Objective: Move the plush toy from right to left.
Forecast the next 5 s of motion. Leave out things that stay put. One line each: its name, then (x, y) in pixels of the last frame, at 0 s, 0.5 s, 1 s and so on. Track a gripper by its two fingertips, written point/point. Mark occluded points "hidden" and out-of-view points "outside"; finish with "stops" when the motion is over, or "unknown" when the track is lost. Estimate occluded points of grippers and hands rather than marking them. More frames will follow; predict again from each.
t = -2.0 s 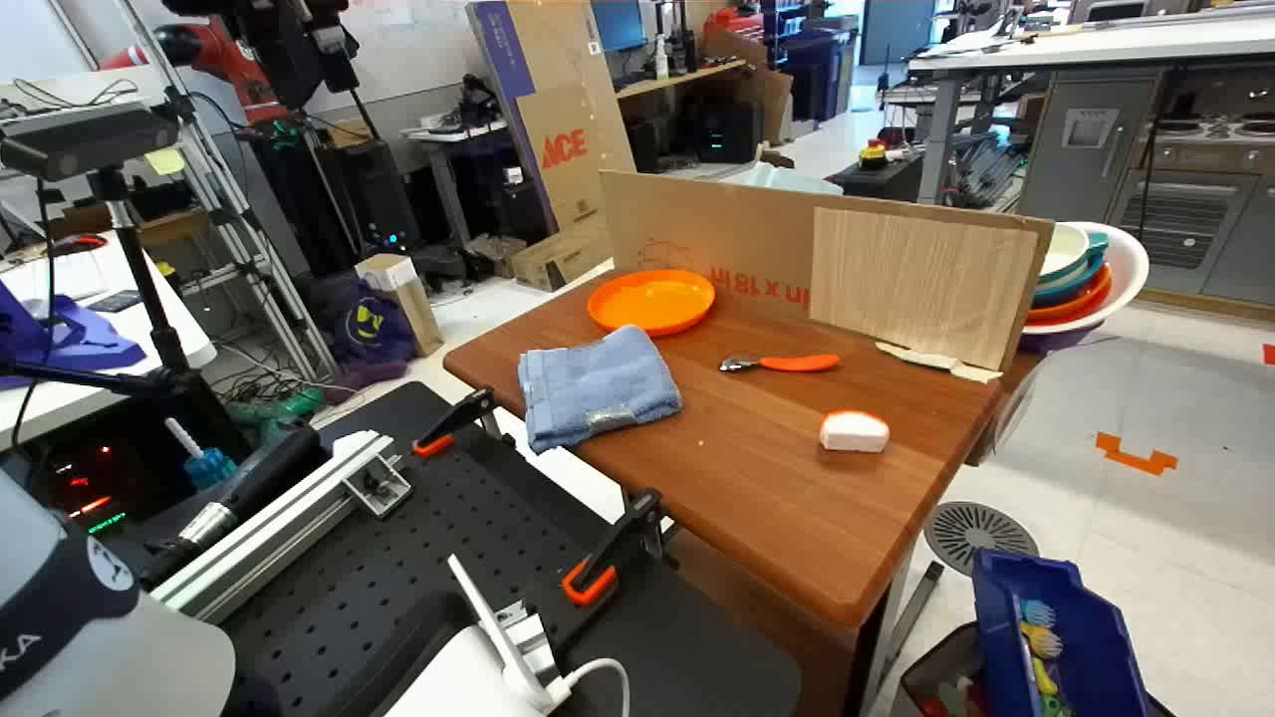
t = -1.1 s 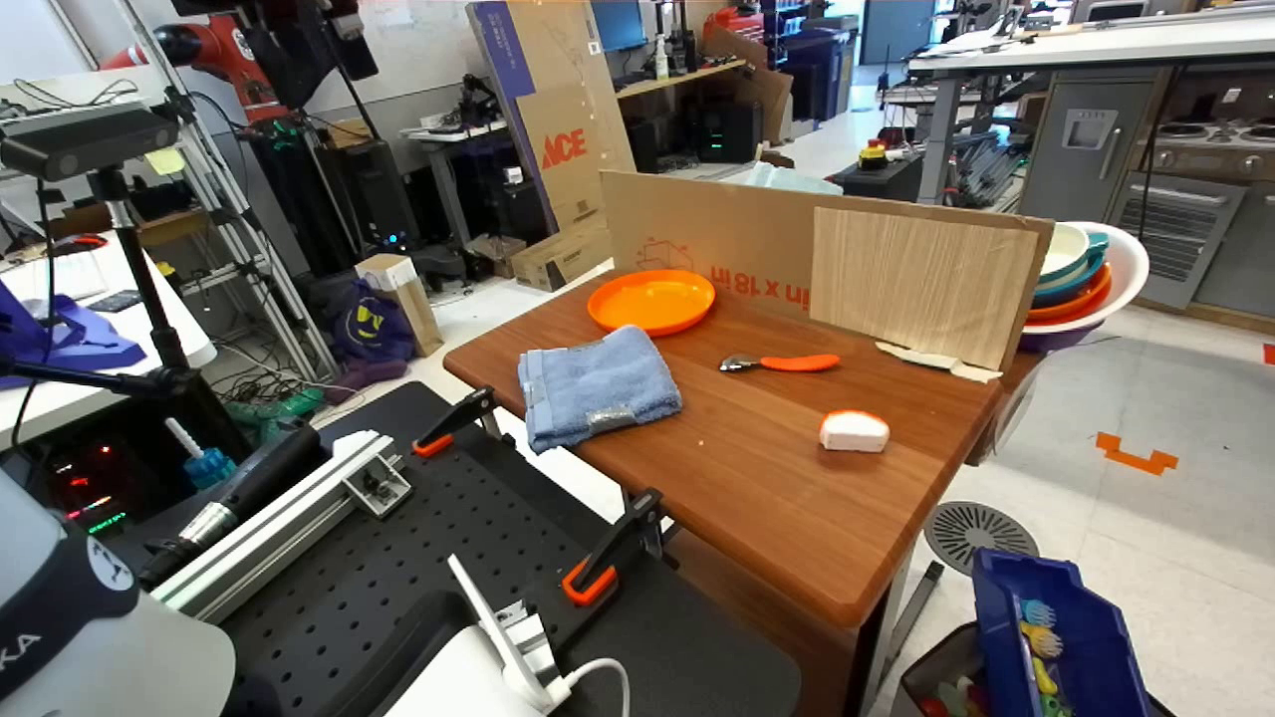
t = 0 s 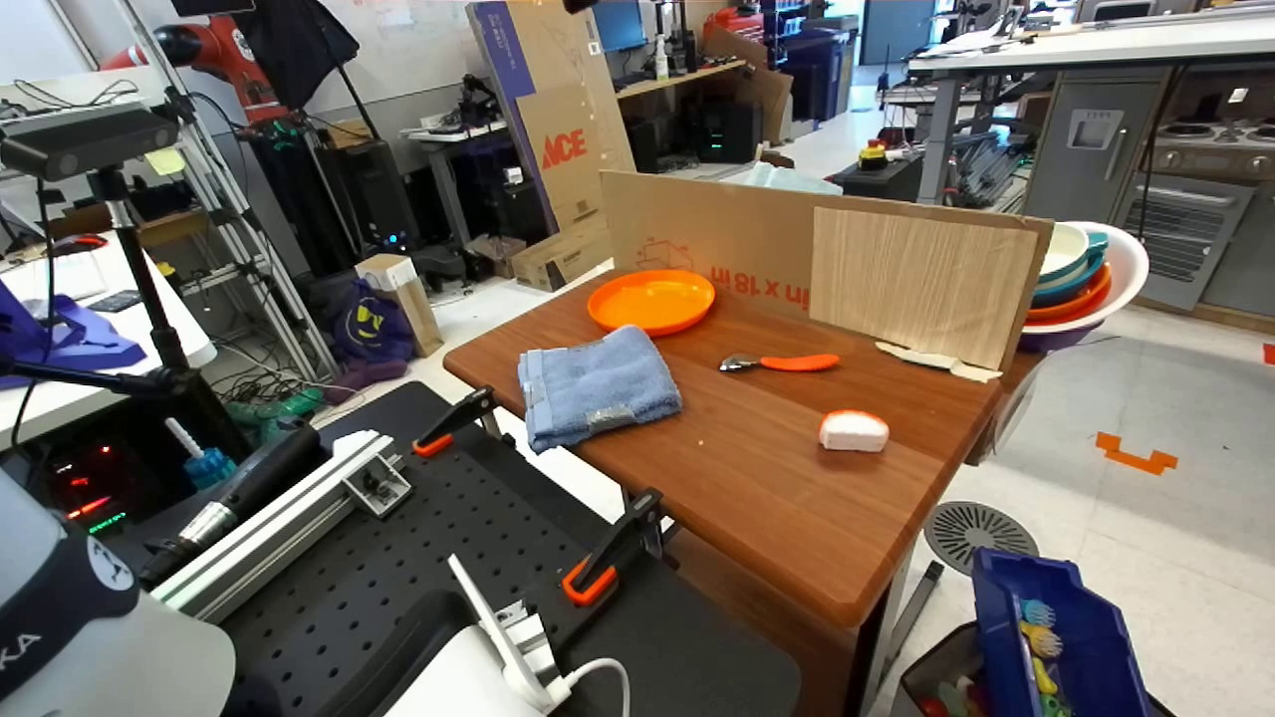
white and orange plush toy: (855, 430) (855, 430) (855, 430) (855, 430) (855, 430) (855, 430) (855, 430) (855, 432) (855, 430) (838, 372) (743, 307)
gripper: (582, 4)/outside (698, 76)/(649, 32) (803, 177)/(758, 122) (851, 308)/(816, 241) (899, 400)/(868, 329) (898, 450)/(870, 380) (890, 463)/(858, 398) (886, 474)/(859, 428) (885, 453)/(872, 431) (877, 392)/(864, 372) (774, 318)/(763, 300)

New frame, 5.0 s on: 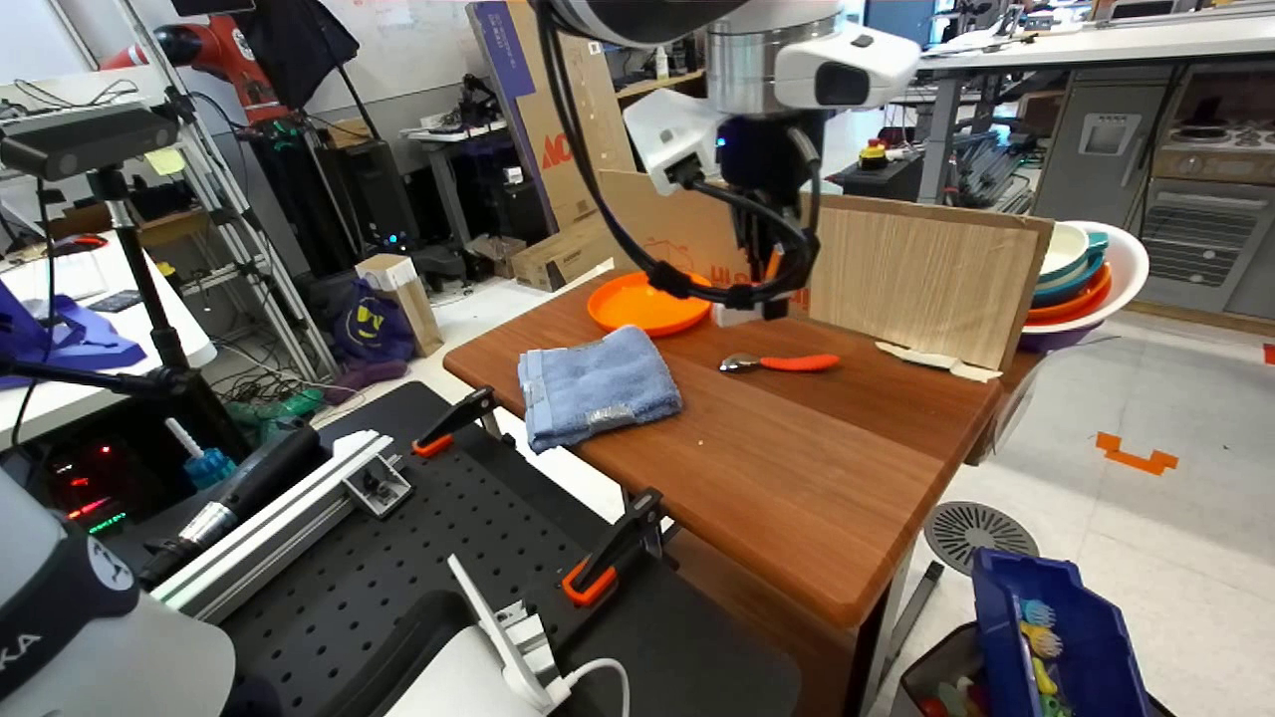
white and orange plush toy: (743, 307) (614, 298) (566, 291) (547, 293) (551, 296) (556, 306) (560, 316) (564, 325) stops
gripper: (774, 318)/(763, 300) (644, 305)/(635, 291) (598, 296)/(589, 285) (575, 299)/(567, 289) (583, 298)/(576, 289) (578, 312)/(572, 303) (584, 323)/(578, 315) (588, 333)/(581, 323) (593, 329)/(579, 308) (584, 307)/(569, 285) (577, 299)/(561, 278)

